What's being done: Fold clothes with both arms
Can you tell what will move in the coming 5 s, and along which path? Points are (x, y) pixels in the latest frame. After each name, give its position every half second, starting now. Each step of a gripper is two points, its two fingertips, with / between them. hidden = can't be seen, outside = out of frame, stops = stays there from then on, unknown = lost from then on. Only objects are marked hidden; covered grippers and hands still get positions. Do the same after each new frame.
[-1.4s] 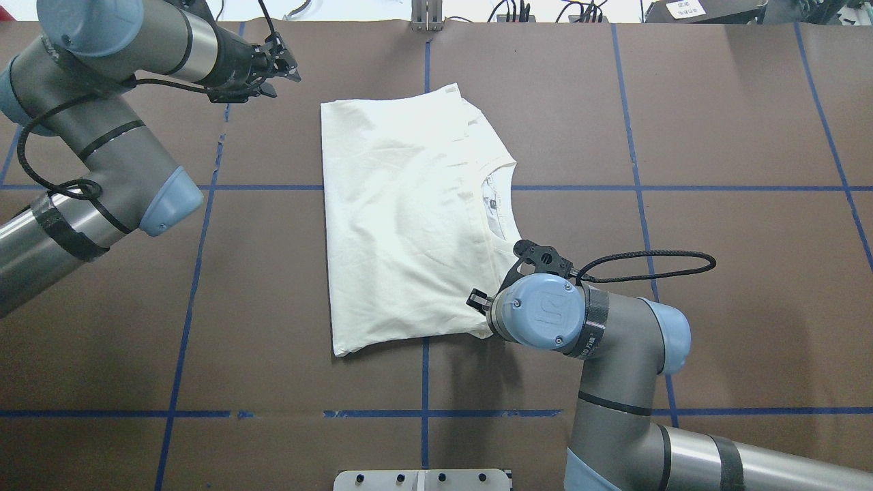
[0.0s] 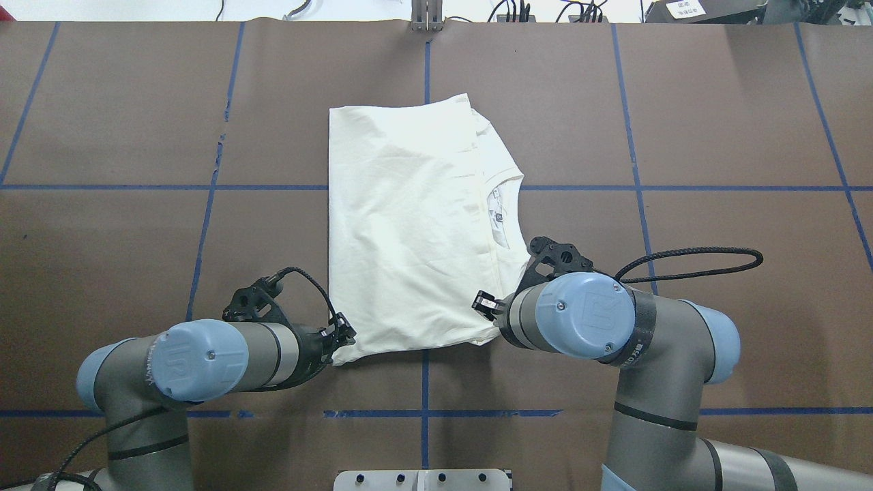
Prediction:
white T-shirt: (420, 228) (421, 232) (422, 235) (424, 242) (430, 264) (435, 241) (437, 224) (436, 212) (434, 205) stops
robot's left gripper: (331, 355)/(352, 338) (327, 358)/(347, 342) (335, 355)/(340, 351) (341, 358)/(341, 357) (334, 363)/(335, 362) (346, 260)/(347, 259) (338, 185)/(339, 184) (337, 156)/(338, 156) (325, 149)/(335, 142) (326, 183)/(326, 183) (357, 207)/(357, 207)
robot's right gripper: (499, 321)/(501, 322) (499, 321)/(501, 322) (499, 321)/(501, 322) (503, 347)/(505, 348) (512, 366)/(514, 367) (519, 260)/(521, 261) (508, 198)/(510, 199) (502, 184)/(504, 185) stops

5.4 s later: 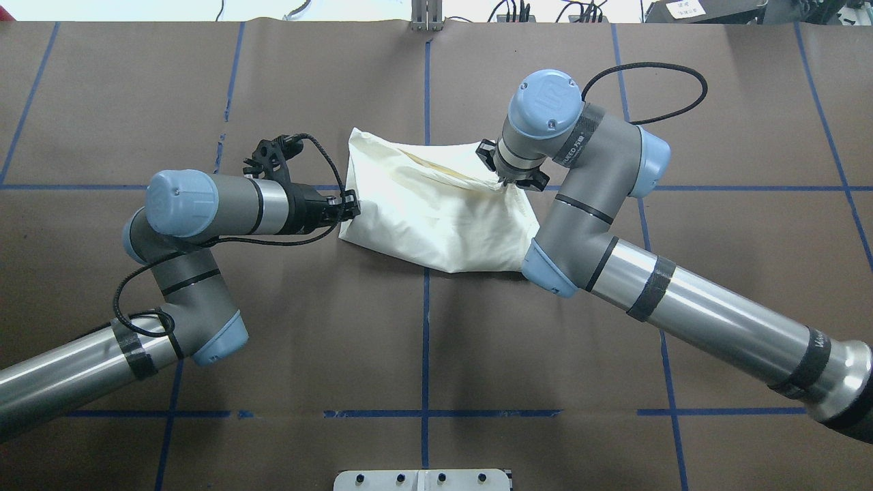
robot's left gripper: (370, 238)/(370, 238) (354, 294)/(355, 294) (365, 270)/(365, 270) (379, 234)/(379, 234) (352, 233)/(353, 233) (294, 199)/(295, 199) (143, 143)/(143, 143) (43, 123)/(43, 123) (19, 156)/(19, 156) outside/(7, 171) outside
robot's right gripper: (503, 181)/(505, 182) (504, 180)/(505, 182) (503, 178)/(508, 181) (504, 146)/(543, 162) (545, 130)/(591, 147) (597, 126)/(645, 140) (726, 122)/(776, 124) (826, 144)/outside (849, 159)/outside outside outside

